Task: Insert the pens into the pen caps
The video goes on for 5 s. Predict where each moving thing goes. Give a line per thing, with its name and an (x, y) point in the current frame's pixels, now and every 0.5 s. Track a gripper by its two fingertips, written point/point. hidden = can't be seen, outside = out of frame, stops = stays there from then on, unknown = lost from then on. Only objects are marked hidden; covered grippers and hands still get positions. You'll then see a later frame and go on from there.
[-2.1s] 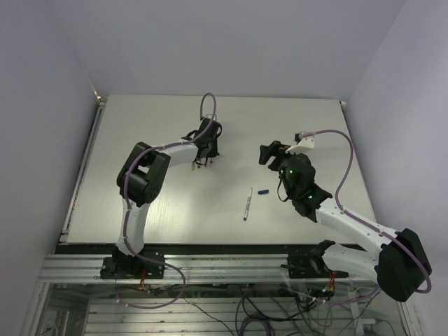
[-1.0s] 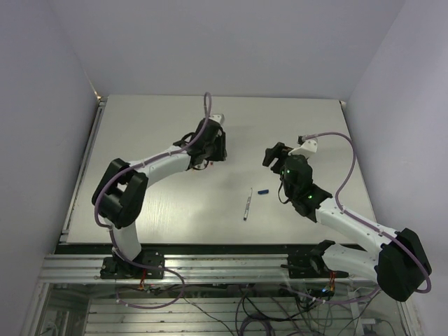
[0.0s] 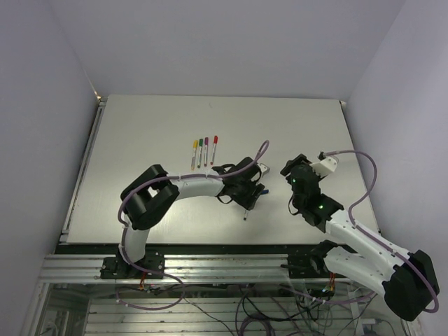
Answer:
white pen with blue end: (248, 204) (246, 203) (238, 197) (221, 186) stops
robot's left gripper: (243, 201)/(253, 209) (242, 202)/(245, 205) (238, 201)/(238, 201) (221, 185)/(221, 185) stops
robot's right gripper: (290, 161)/(303, 170) (294, 165)/(306, 174) (288, 176)/(298, 182) (274, 182)/(282, 184) (256, 181)/(276, 178) (254, 183)/(270, 179) (253, 186)/(268, 188) (259, 194)/(267, 198) (259, 191)/(268, 197) (258, 187)/(267, 193) (257, 185)/(266, 191)

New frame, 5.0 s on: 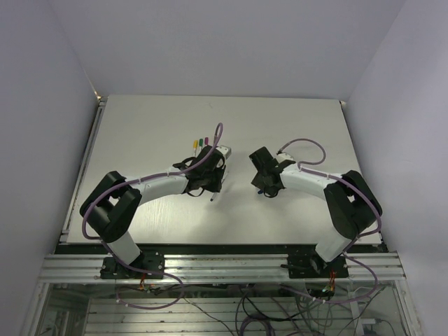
white pen with blue end: (220, 187) (219, 186) (219, 186) (221, 184) (231, 173) (249, 166) (259, 167) (255, 165) stops
blue pen cap: (263, 192) (263, 192) (263, 191) (263, 190) hidden (279, 145) (276, 135) (274, 136) (270, 138) stops
robot's left gripper: (220, 187)/(220, 187) (220, 187)/(220, 187) (220, 187)/(220, 187) (220, 186)/(220, 186) (231, 173)/(231, 173) (249, 166)/(249, 166) (259, 167)/(259, 167) (256, 166)/(256, 166) stops
robot's right gripper: (257, 185)/(266, 191) (261, 189)/(267, 192) (263, 190)/(265, 191) (262, 185)/(264, 185) (266, 158)/(268, 159) (281, 141)/(283, 142) (277, 132)/(278, 132) (276, 133)/(277, 133) (271, 136)/(273, 136) stops

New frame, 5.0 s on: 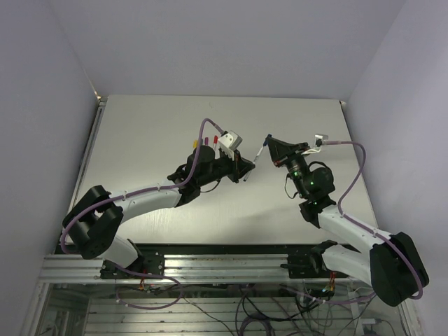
white pen with blue end: (255, 164) (252, 164) (245, 165) (240, 165) (238, 163) (235, 155) (229, 149) (222, 152) stops
blue pen cap: (267, 140) (261, 144) (252, 148) (244, 148) (242, 147) (239, 143) (234, 134) hidden hidden hidden (223, 141)
robot's left gripper: (254, 166)/(254, 166) (253, 165)/(253, 165) (246, 166)/(246, 166) (240, 164)/(240, 164) (238, 163)/(238, 163) (238, 159)/(238, 159) (231, 147)/(231, 147) (222, 153)/(222, 153) (220, 153)/(223, 154) (220, 136)/(224, 137) (198, 136)/(202, 136)
robot's right gripper: (268, 137)/(270, 137) (264, 141)/(265, 141) (252, 148)/(253, 148) (243, 149)/(244, 148) (241, 146)/(242, 146) (252, 139)/(259, 139) (267, 149)/(274, 151) (267, 153)/(274, 154) (266, 154)/(273, 155) (270, 153)/(277, 154) (318, 149)/(323, 153)

